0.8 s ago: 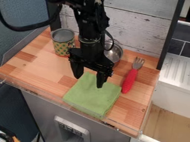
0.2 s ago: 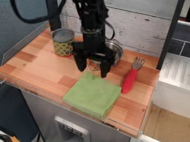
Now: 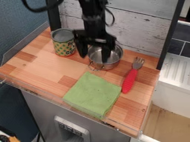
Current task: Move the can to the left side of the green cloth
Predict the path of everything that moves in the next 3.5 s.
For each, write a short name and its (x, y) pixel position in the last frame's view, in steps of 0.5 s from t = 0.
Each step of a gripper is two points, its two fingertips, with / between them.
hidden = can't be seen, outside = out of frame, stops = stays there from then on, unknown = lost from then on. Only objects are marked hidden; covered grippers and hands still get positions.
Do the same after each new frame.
green and yellow patterned can: (64, 42) (64, 42) (64, 42) (64, 42) (64, 43) (62, 49) (54, 57) (47, 67)
black robot gripper: (83, 58)/(104, 63) (79, 31)/(98, 34) (72, 27)/(91, 29) (65, 26)/(83, 28) (58, 33)/(78, 34) (55, 40)/(75, 42) (49, 46)/(68, 48) (42, 55)/(61, 59)

